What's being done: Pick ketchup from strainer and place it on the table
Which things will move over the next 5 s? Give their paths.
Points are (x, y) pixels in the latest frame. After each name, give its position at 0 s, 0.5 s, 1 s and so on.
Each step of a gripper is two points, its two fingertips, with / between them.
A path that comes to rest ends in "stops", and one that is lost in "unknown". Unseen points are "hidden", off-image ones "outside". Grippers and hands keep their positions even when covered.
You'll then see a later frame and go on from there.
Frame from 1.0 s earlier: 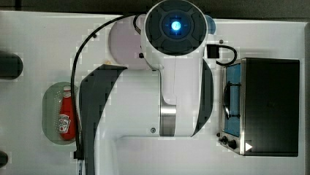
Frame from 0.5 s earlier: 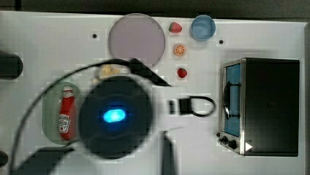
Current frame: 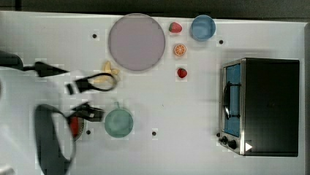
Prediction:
red ketchup bottle: (68, 115) (68, 115) (68, 115) (68, 115) (68, 115) (65, 115) (50, 114) (35, 114) (46, 92) (91, 54) hidden
gripper: (97, 112)/(68, 101) (65, 124)/(37, 121) (52, 124)/(26, 123) (67, 126)/(44, 124) (77, 120)/(56, 118) (72, 119)/(57, 117) (66, 121)/(51, 119) (40, 123)/(22, 118) (44, 101)/(24, 94) (111, 67)/(94, 57) (180, 69)/(164, 59)

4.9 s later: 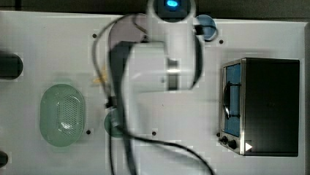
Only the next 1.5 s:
gripper: (170, 64)/(153, 55) (184, 80)/(170, 73) (170, 94)/(156, 89) (171, 97)/(157, 90)

